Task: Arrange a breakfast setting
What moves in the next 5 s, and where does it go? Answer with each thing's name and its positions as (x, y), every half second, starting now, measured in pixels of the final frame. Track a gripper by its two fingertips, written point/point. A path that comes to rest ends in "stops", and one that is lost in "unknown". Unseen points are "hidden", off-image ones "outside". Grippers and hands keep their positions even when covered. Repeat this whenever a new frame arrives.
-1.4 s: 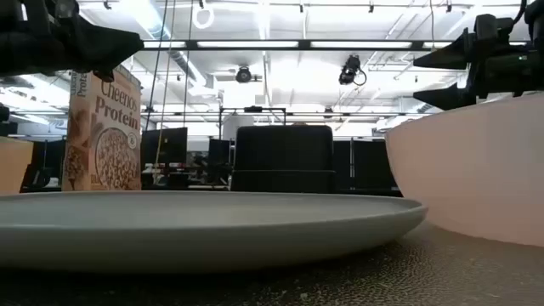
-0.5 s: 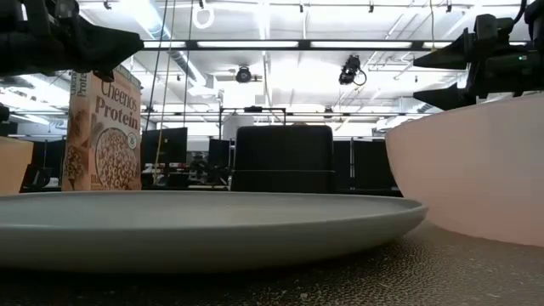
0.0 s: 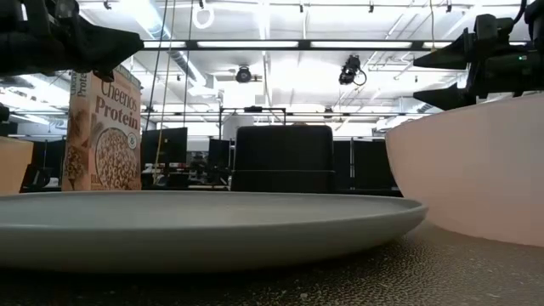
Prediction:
robot's left gripper: (144, 45)/(140, 39) (144, 45)/(140, 39) (144, 45)/(140, 40) (144, 45)/(140, 39) (144, 45)/(140, 39) (143, 42)/(139, 35) (141, 29)/(137, 22) outside (113, 2)/(116, 0) (83, 26)/(96, 19) (61, 52)/(77, 47)

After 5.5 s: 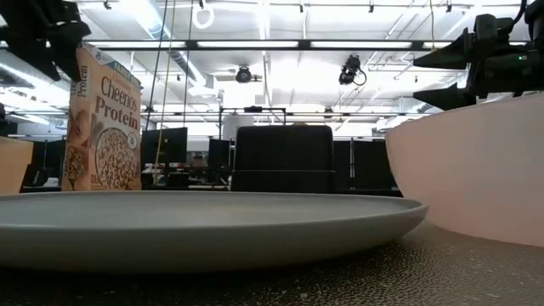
robot's left gripper: (60, 79)/(80, 81) (58, 84)/(78, 85) (57, 84)/(76, 86) (57, 84)/(76, 86) (58, 84)/(76, 86) (55, 95)/(73, 98) (60, 96)/(80, 98) (66, 98)/(94, 101) (73, 101)/(102, 107) (71, 101)/(100, 109) (101, 103)/(125, 106)
robot's right gripper: (409, 58)/(411, 89) (409, 58)/(411, 89) (409, 57)/(415, 86) (410, 49)/(413, 80) (417, 24)/(412, 61) (420, 21)/(408, 54) (430, 2)/(411, 33) outside/(419, 10) outside/(421, 16) stops

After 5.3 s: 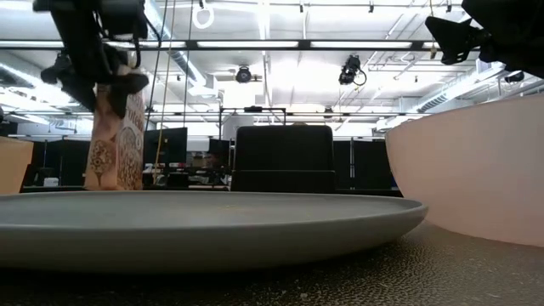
Cheerios Protein cereal box: (116, 127) (122, 128) (131, 123) (143, 107) (164, 81) (201, 51) (240, 40) (270, 44) (285, 40) (289, 39) (290, 38)
robot's left gripper: (99, 115)/(122, 118) (109, 124)/(121, 126) (116, 121)/(116, 121) (117, 94)/(117, 94) (120, 53)/(120, 53) (152, 16)/(152, 16) (180, 8)/(180, 8) (208, 13)/(207, 12) (211, 13)/(210, 13) (212, 12)/(211, 12) (218, 14)/(214, 10)
robot's right gripper: outside/(421, 16) outside/(421, 16) (434, 12)/(412, 32) (432, 11)/(409, 36) (431, 17)/(407, 51) (413, 8)/(397, 43) outside outside outside outside outside

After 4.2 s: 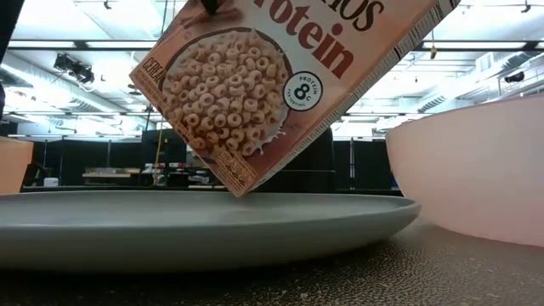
Cheerios Protein cereal box: (288, 39) (289, 38) (291, 37) (292, 36) (292, 35) (292, 34) (292, 34) (292, 37) (292, 37) (292, 34) (287, 27)
robot's left gripper: (211, 13)/(210, 12) (212, 13)/(211, 12) (218, 17)/(209, 8) (207, 2)/outside (165, 24)/(148, 8) (150, 70)/(129, 53) (156, 53)/(131, 33) (170, 61)/(145, 35) (173, 67)/(150, 46) (183, 93)/(168, 85) (177, 85)/(163, 76)

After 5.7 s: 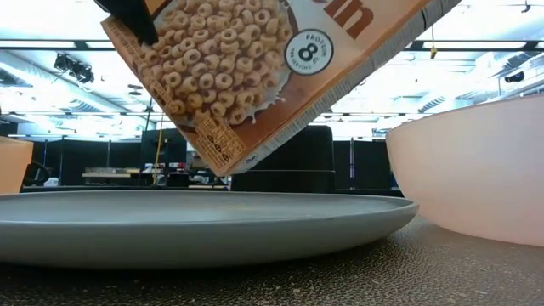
Cheerios Protein cereal box: (279, 9) (277, 9) (276, 7) (280, 0) (280, 0) (276, 0) (275, 0) (283, 0) (291, 0) (298, 0) (313, 0)
robot's left gripper: (173, 60)/(158, 43) (169, 60)/(153, 43) (167, 60)/(150, 41) (177, 38)/(161, 16) (179, 24)/outside (179, 18)/outside (177, 19)/outside (180, 1)/outside (188, 2)/outside outside outside

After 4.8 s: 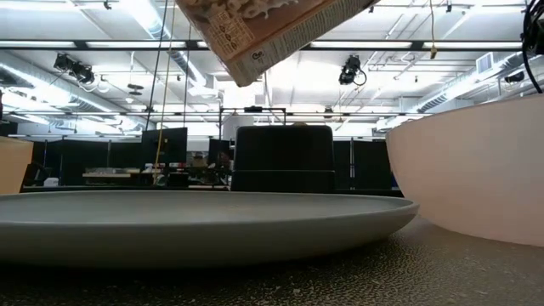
Cheerios Protein cereal box: (306, 0) (323, 0) (327, 0) (325, 0) (324, 0) (323, 0) (323, 0) (319, 0) (319, 0) (317, 0) (323, 25)
robot's left gripper: outside outside outside outside outside outside outside (174, 0)/outside outside outside (167, 14)/outside

